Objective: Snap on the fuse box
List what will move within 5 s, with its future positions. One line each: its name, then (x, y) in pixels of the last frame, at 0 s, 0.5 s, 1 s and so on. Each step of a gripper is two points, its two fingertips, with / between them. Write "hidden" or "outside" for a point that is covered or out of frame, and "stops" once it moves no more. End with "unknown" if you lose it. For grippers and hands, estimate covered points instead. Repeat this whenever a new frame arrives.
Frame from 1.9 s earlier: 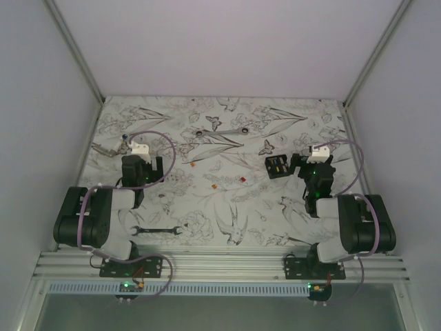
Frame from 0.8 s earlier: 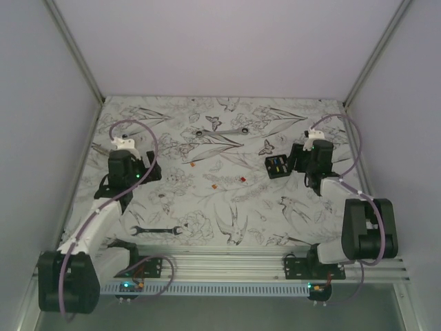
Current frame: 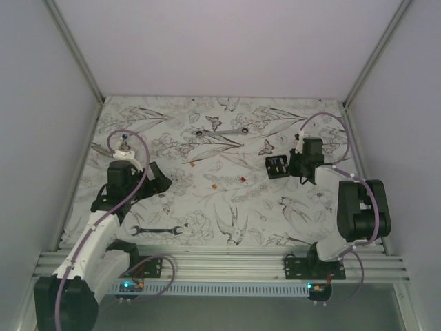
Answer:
black fuse box: (277, 166) (267, 182) (239, 207) (231, 209) stops
robot's left gripper: (150, 188)/(170, 181) (161, 190)/(180, 185) (166, 196)/(187, 192) (170, 197)/(191, 194) (181, 176)/(200, 177) (188, 162)/(200, 165) (192, 163)/(202, 166) (194, 169)/(204, 172) (191, 166)/(201, 167) stops
robot's right gripper: (288, 170)/(290, 170) (279, 185)/(279, 185) (253, 209)/(253, 209) (239, 212)/(247, 210) (245, 199)/(267, 193) stops

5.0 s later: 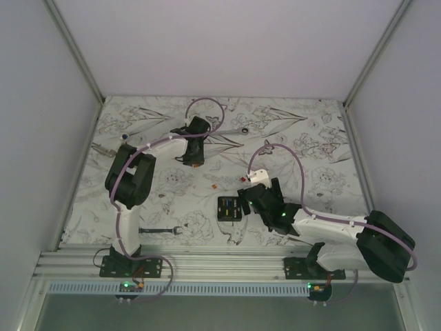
orange blade fuse: (196, 165) (196, 165) (196, 165) (195, 173) (197, 180) (203, 182) (210, 182) (211, 183) (213, 184) (214, 184) hidden
robot's left gripper: (193, 166)/(200, 166) (194, 166)/(199, 166) (194, 166)/(199, 166) (195, 172)/(199, 171) (197, 180)/(200, 177) (202, 182)/(205, 179) (207, 182)/(210, 179) (208, 182)/(210, 178) (209, 181)/(211, 177) (197, 190)/(206, 179) (192, 203)/(204, 196)
robot's right gripper: (247, 199)/(269, 192) (247, 199)/(269, 191) (246, 198)/(269, 190) (243, 197)/(265, 190) (222, 193)/(242, 186) (211, 185)/(222, 180) (209, 182)/(217, 179) (209, 181)/(214, 179) (210, 180)/(210, 180) (219, 183)/(219, 183) (236, 187)/(236, 187)

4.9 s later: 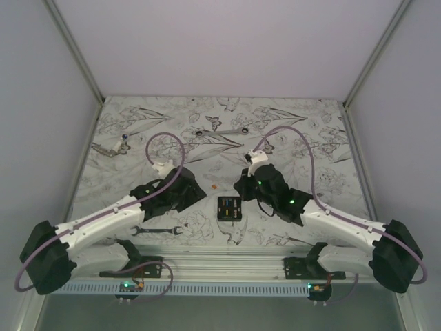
robot's left gripper: (193, 201)/(205, 194) (196, 219)/(206, 215) (211, 222)/(219, 220) (207, 221)/(220, 217) (179, 214)/(199, 205) (169, 216)/(191, 206) stops
robot's right gripper: (235, 185)/(235, 185) (236, 199)/(236, 199) (237, 202)/(237, 202) (235, 201)/(235, 201) stops

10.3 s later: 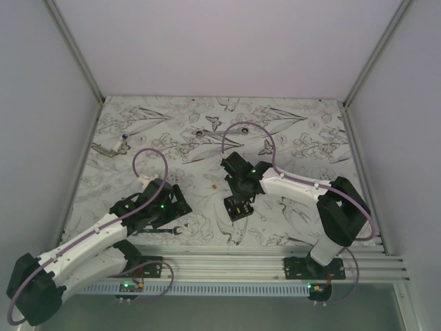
robot's left gripper: (169, 219)/(190, 209) (169, 219)/(190, 209) (169, 219)/(190, 209) (169, 219)/(190, 209) (169, 219)/(190, 210) (169, 220)/(191, 211) (170, 221)/(191, 212) (180, 218)/(201, 211) (200, 211)/(215, 206) (214, 209)/(222, 206) (217, 209)/(223, 207)

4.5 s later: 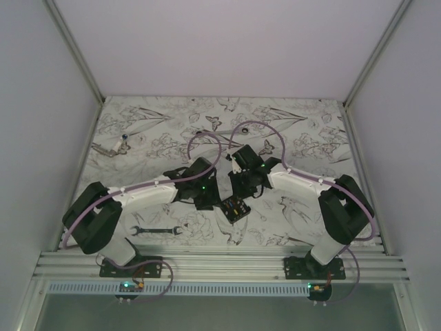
robot's left gripper: (213, 209)/(222, 206) (217, 209)/(223, 207) (219, 209)/(223, 208) (220, 209)/(223, 208) (220, 209)/(222, 209) (217, 208)/(221, 207) (209, 207)/(215, 205) (200, 208)/(208, 206) (198, 208)/(208, 206) (197, 209)/(209, 206) (195, 209)/(209, 205)
robot's right gripper: (234, 200)/(235, 200) (233, 201)/(234, 201) (234, 203)/(234, 203) (234, 203)/(234, 203) (234, 203)/(234, 203) (234, 202)/(234, 202) (228, 193)/(232, 191) (234, 195)/(237, 194) (232, 201)/(233, 201) stops

